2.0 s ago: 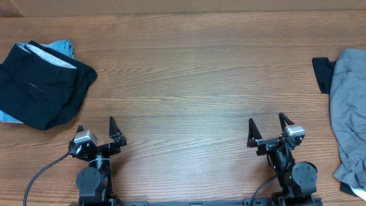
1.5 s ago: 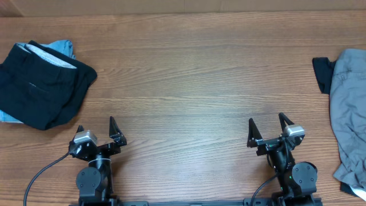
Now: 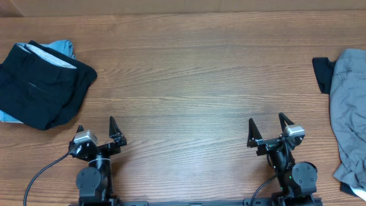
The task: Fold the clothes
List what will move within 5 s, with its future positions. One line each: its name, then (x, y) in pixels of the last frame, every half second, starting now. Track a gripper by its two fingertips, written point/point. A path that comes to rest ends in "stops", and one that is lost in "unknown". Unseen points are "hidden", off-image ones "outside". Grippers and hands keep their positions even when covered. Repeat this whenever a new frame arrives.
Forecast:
robot's right gripper: (251, 119)/(279, 114) (251, 119)/(279, 114) (251, 119)/(279, 114) (251, 119)/(279, 114) (251, 119)/(279, 114) (251, 119)/(279, 114) (251, 119)/(279, 114) (251, 119)/(279, 114) (251, 119)/(279, 114) (255, 117)/(284, 114) (279, 96)/(316, 96)

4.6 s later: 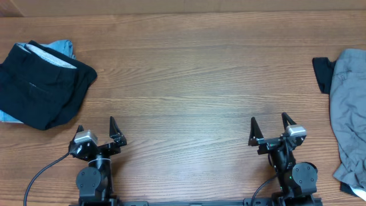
gray shorts: (353, 117) (353, 117) (353, 117) (353, 117) (353, 117) (353, 117) (353, 117) (353, 117) (351, 114) (338, 99) (325, 85)
robot's right gripper: (253, 118)/(281, 114) (290, 77)/(329, 81) outside outside outside outside outside outside outside outside outside

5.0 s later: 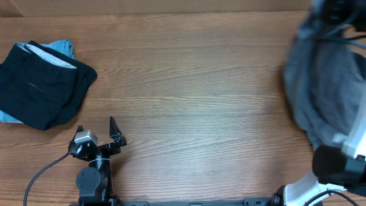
gray shorts: (325, 85) (221, 60) (231, 52) (230, 62) (227, 79) (227, 83) (231, 80) (228, 85) (218, 82) (197, 74) (175, 67)
robot's left gripper: (82, 127)/(111, 118) (85, 118)/(116, 113) (99, 85)/(133, 92) (134, 42)/(155, 44) (152, 42)/(174, 45) (137, 52)/(159, 51) (140, 46)/(160, 47) (162, 63)/(176, 69) (162, 67)/(175, 73) (168, 49)/(168, 49) (162, 7)/(162, 7)
robot's right gripper: outside outside outside (236, 11)/(236, 11) (242, 37)/(242, 36) (249, 35)/(249, 35) (250, 38)/(250, 38) (247, 42)/(247, 41) (243, 44)/(244, 44) (249, 44)/(249, 44) (236, 54)/(259, 34)

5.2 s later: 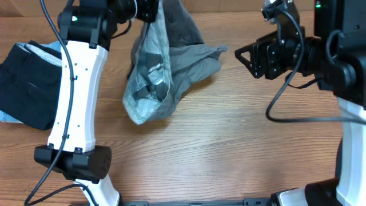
gray shorts: (167, 64) (188, 39) (175, 34) (171, 31) (172, 30) (189, 34) (201, 53) (208, 59) stops
robot's left gripper: outside outside outside outside outside outside (151, 18)/(162, 16) (159, 69)/(177, 69) (207, 102)/(225, 114) (202, 107)/(219, 118) (212, 115)/(229, 127)
robot's right gripper: (236, 54)/(256, 45) (219, 59)/(235, 59) (188, 71)/(207, 72) (180, 72)/(198, 76) (190, 76)/(191, 76) (251, 41)/(251, 41) (256, 33)/(256, 33) stops

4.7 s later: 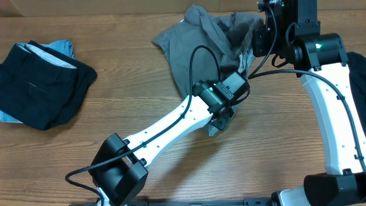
gray shorts: (209, 60) (209, 59) (208, 58) (212, 58) (211, 48) (209, 36) (207, 35) (204, 55) (196, 76) stops
robot's left gripper: (203, 108)/(221, 119) (206, 116)/(222, 127) (199, 113)/(205, 116) (169, 88)/(169, 88) (143, 41)/(143, 41) outside outside (123, 14)/(123, 14) (140, 34)/(140, 34) (151, 32)/(151, 32) (169, 33)/(169, 33)
robot's right gripper: (256, 36)/(256, 36) (256, 35)/(256, 35) (256, 35)/(256, 35) (263, 40)/(263, 40) (279, 36)/(280, 36) (310, 3)/(310, 3) outside (294, 29)/(294, 29) (259, 65)/(260, 65) (251, 66)/(263, 70) (250, 58)/(262, 66)

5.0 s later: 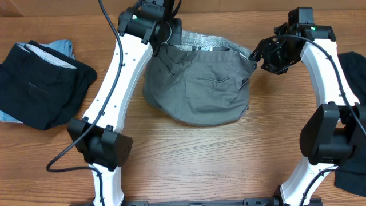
gray shorts: (197, 77) (193, 73) (193, 73) (193, 73) (191, 73) (199, 61) (208, 45) (210, 25) (205, 38) (205, 40) (206, 42)
robot's left gripper: (169, 33)/(169, 33) (165, 24)/(165, 24) (165, 23)/(165, 23) (165, 23)/(165, 23) (165, 22)/(165, 22) (159, 19)/(159, 19) (134, 9)/(134, 9) outside outside outside outside
robot's right gripper: (250, 58)/(262, 66) (246, 61)/(255, 68) (243, 67)/(254, 78) (241, 67)/(247, 77) (238, 68)/(240, 77) (242, 69)/(242, 69) (297, 22)/(297, 22) outside outside outside outside

